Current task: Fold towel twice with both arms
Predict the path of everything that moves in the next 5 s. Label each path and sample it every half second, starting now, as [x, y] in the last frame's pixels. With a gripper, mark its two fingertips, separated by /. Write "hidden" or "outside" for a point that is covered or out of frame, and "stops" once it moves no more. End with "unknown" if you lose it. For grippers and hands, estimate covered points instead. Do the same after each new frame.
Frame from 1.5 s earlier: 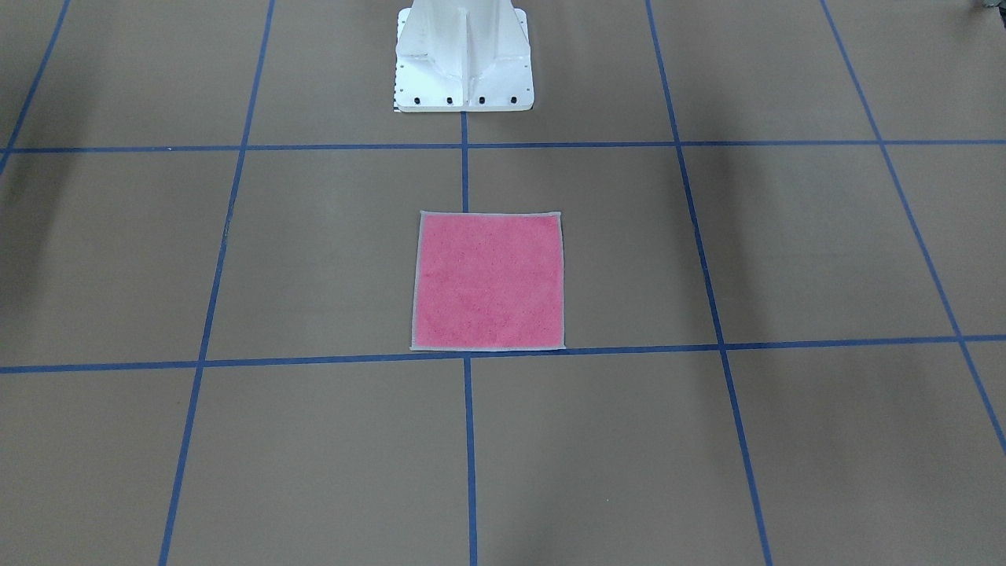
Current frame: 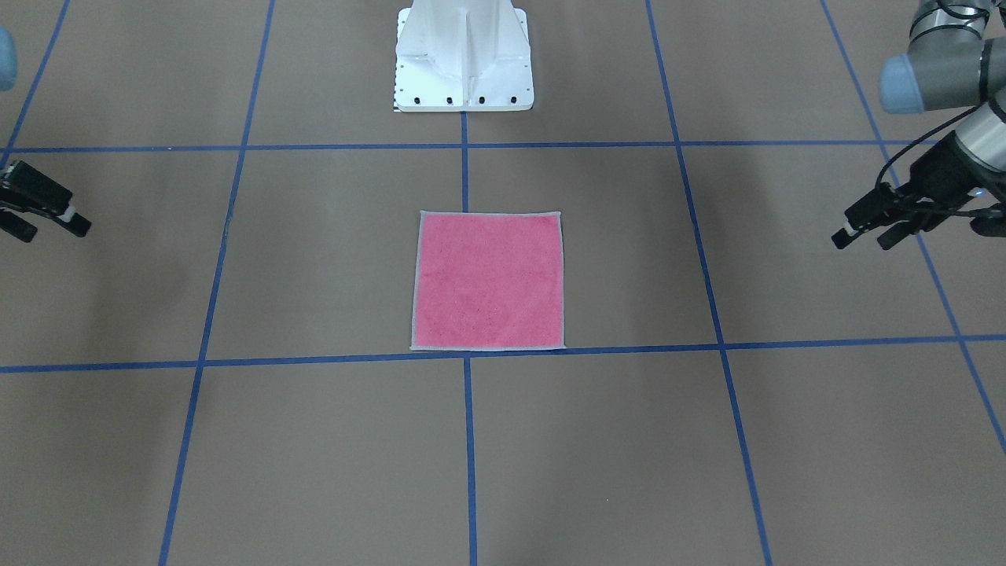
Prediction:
robot's left gripper: [886, 247]/[843, 245] [756, 229]/[720, 232] [647, 221]/[612, 226] [595, 223]/[560, 229] [574, 222]/[538, 228] [563, 226]/[529, 231] [553, 226]/[529, 230] [553, 226]/[533, 229] [544, 227]/[543, 227] stops
robot's right gripper: [83, 231]/[33, 236] [259, 237]/[218, 230] [376, 218]/[341, 208] [412, 205]/[378, 197] [417, 205]/[383, 197] [418, 205]/[383, 197] [417, 205]/[383, 197] [417, 205]/[383, 197] [419, 205]/[384, 196] [441, 214]/[409, 200] [448, 221]/[420, 207]

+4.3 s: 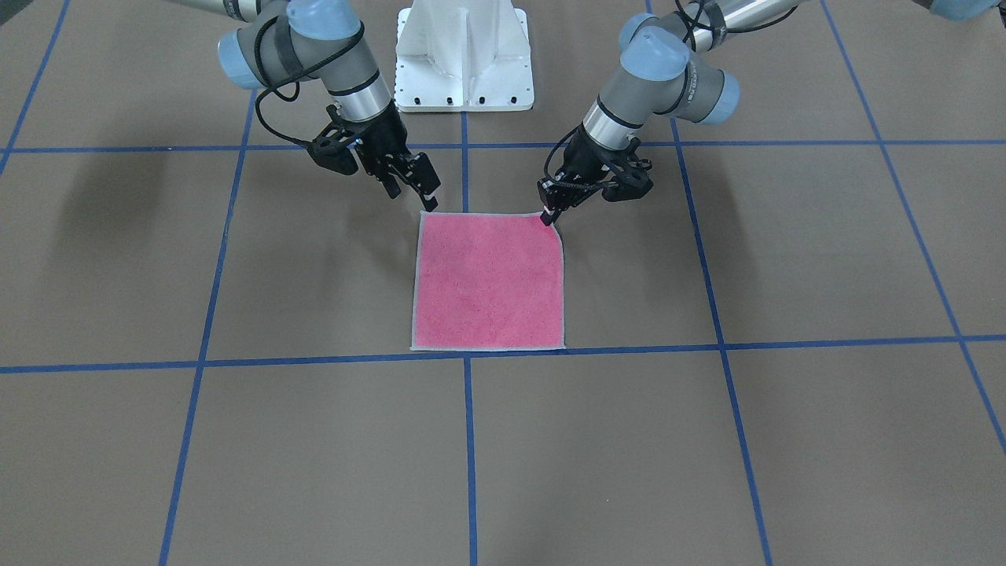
pink and grey towel: [489, 281] [489, 281] [489, 281] [489, 281] [489, 281] [487, 271] [485, 251] [488, 239] [488, 248] [489, 257] [489, 263]
robot's left gripper: [543, 227]/[543, 227] [543, 227]/[543, 227] [543, 227]/[543, 227] [543, 227]/[543, 227] [542, 226]/[542, 227] [536, 216]/[536, 216] [544, 174]/[544, 174] [543, 181]/[542, 181] [549, 200]/[549, 200] [554, 231]/[554, 231] [555, 247]/[555, 247]
robot's right gripper: [431, 209]/[398, 196] [448, 220]/[418, 205] [447, 221]/[423, 209] [435, 220]/[430, 217] [433, 220]/[429, 218] [427, 211]/[427, 211] [408, 180]/[408, 180] [424, 197]/[424, 196] [422, 220]/[422, 220] [423, 248]/[423, 247] [417, 258]/[417, 258]

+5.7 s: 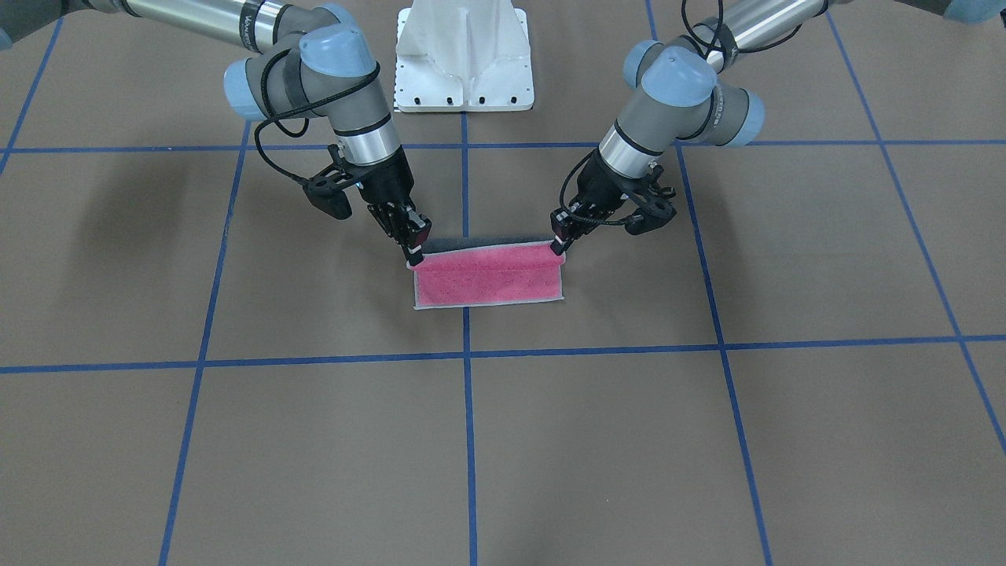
robot's left gripper: [555, 256]/[554, 256] [558, 261]/[557, 261] [564, 264]/[547, 272] [575, 255]/[543, 269] [579, 246]/[546, 260] [565, 243]/[535, 253] [555, 238]/[528, 246] [551, 239]/[530, 246] [554, 237]/[537, 248] [565, 234]/[552, 246] [559, 233]/[548, 245]
robot's right gripper: [416, 264]/[415, 263] [416, 268]/[415, 268] [430, 287]/[408, 273] [410, 297]/[375, 280] [336, 315]/[283, 304] [193, 333]/[125, 338] [94, 333]/[17, 346] [88, 329]/[12, 343] stops

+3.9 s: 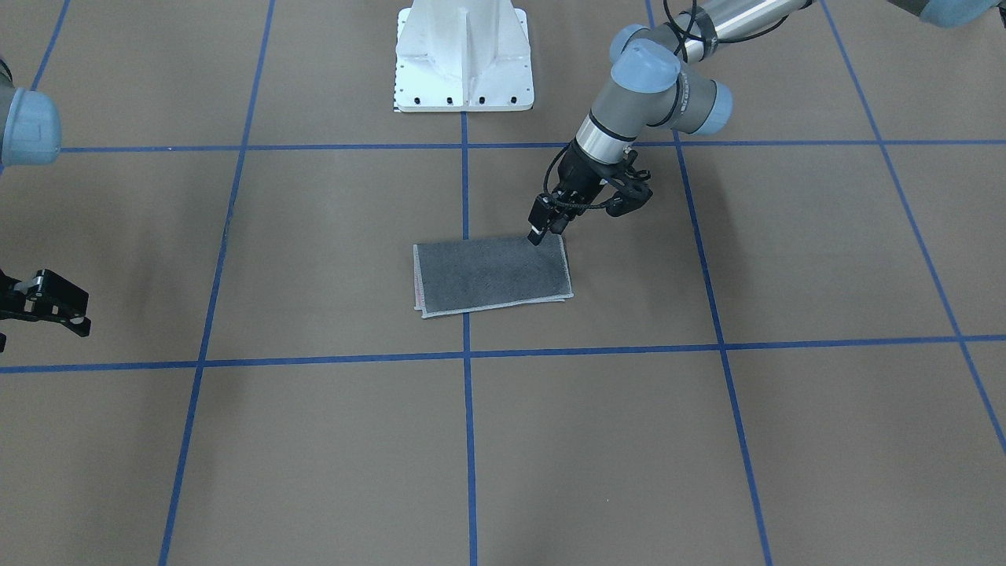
pink and grey towel: [492, 275] [492, 275] [492, 275] [492, 275] [495, 276] [499, 276] [503, 277] [531, 279] [538, 279] [520, 278] [505, 277]
robot's left gripper: [552, 237]/[533, 247] [564, 234]/[551, 247] [560, 233]/[549, 245] [559, 235]/[548, 246] [556, 239]/[546, 250] [554, 241]/[546, 249] [560, 252]/[560, 252] [608, 260]/[608, 260] [581, 256]/[581, 256] [503, 259]/[503, 259] [475, 253]/[474, 253]

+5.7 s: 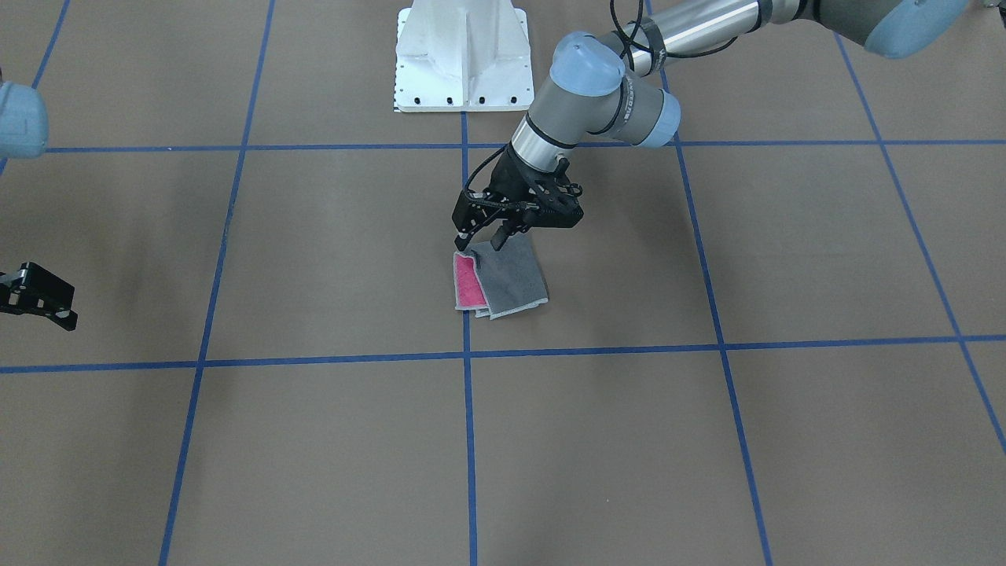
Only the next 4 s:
robot's left gripper: [501, 250]/[460, 249] [606, 250]/[551, 247] [792, 265]/[731, 254] [999, 244]/[929, 229] outside outside outside stops
robot's right gripper: [64, 322]/outside outside outside outside stops

